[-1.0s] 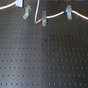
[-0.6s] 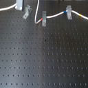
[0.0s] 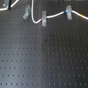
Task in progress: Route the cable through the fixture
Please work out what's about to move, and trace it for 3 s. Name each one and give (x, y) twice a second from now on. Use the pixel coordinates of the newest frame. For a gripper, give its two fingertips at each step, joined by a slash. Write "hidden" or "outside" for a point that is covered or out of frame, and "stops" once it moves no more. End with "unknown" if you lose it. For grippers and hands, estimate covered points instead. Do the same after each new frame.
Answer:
white cable: (39, 21) (40, 21) (41, 20) (41, 20) (42, 19) (42, 19) (42, 19)
robot gripper: outside (28, 2)/(28, 1) (26, 5)/(27, 4) (25, 8)/(25, 6) (23, 11)/(24, 9) (22, 12)/(23, 11) (22, 14)/(23, 12)

